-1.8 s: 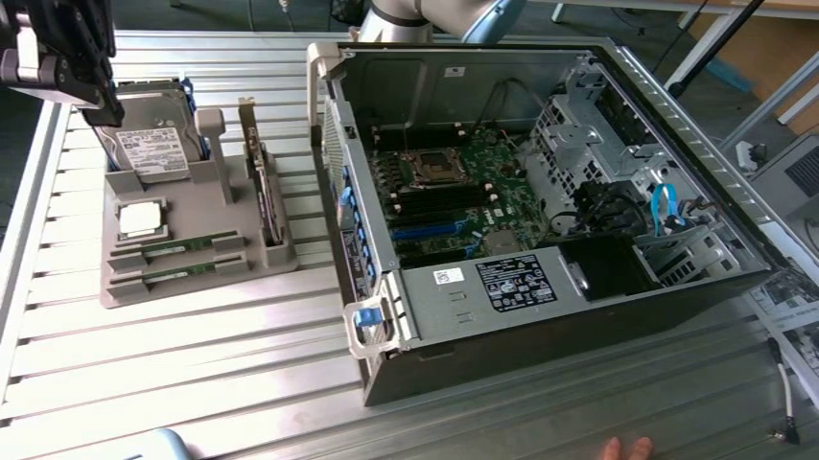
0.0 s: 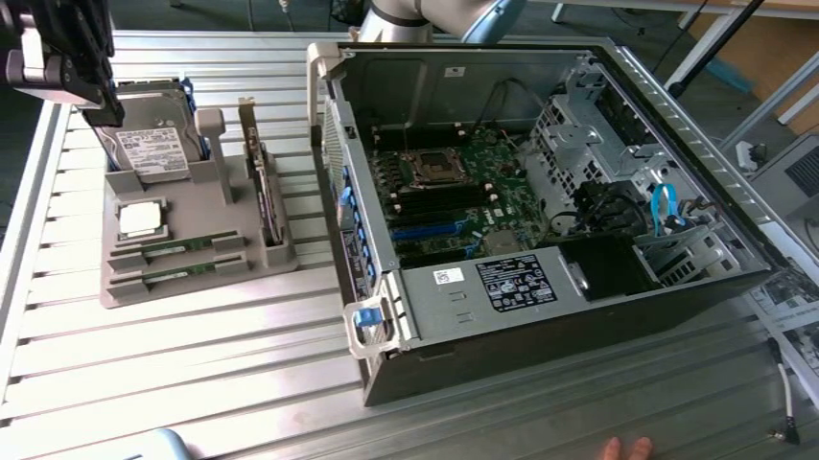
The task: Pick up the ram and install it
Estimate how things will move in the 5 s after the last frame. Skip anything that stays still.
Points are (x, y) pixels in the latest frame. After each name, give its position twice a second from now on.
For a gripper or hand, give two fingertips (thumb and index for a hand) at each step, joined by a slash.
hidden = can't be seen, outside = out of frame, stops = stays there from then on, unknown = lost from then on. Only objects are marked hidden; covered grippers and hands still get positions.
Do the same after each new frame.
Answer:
human hand: (591, 458)/(614, 441) (591, 458)/(614, 440) (591, 458)/(614, 440) (591, 458)/(614, 440) (595, 458)/(616, 439) (600, 458)/(618, 438) (604, 458)/(620, 437) (606, 458)/(623, 439) (608, 458)/(627, 440) (610, 458)/(630, 442) (612, 458)/(633, 443)
gripper: (111, 118)/(111, 118) (112, 118)/(111, 119) (112, 120)/(112, 120) (113, 122)/(113, 122) (114, 124)/(114, 124) (115, 126)/(115, 127) (116, 128)/(116, 128) (117, 130)/(117, 130) stops

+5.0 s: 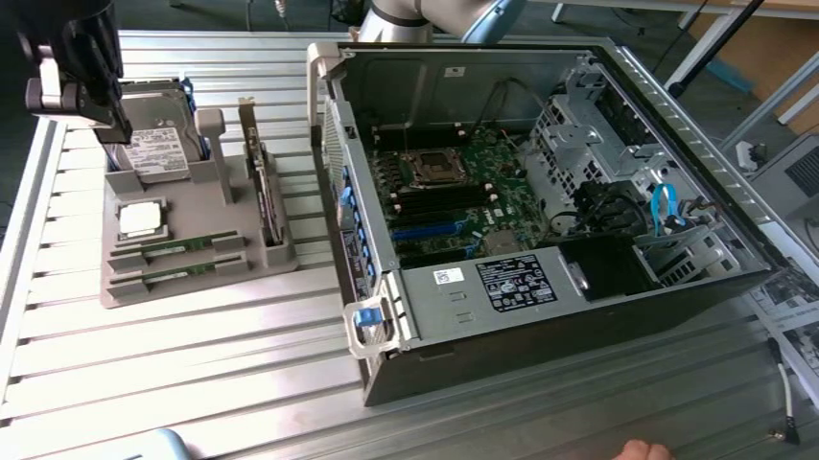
gripper: (119, 135)/(119, 136) (120, 137)/(120, 137) (121, 139)/(121, 139) (122, 141)/(122, 141) (123, 143)/(123, 143) (124, 145)/(124, 146) (126, 148)/(126, 149) (127, 151)/(127, 151) stops

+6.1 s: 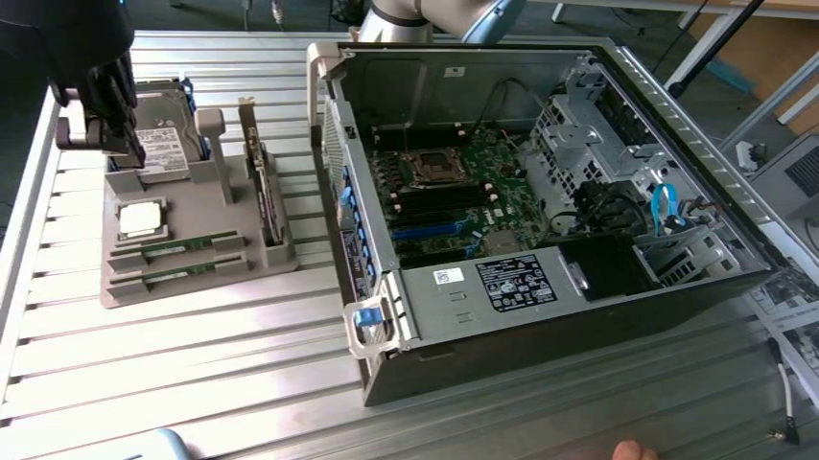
gripper: (133, 161)/(133, 161) (134, 164)/(134, 164) (135, 165)/(135, 165) (135, 166)/(135, 166) (137, 169)/(136, 169) (138, 172)/(138, 172) stops

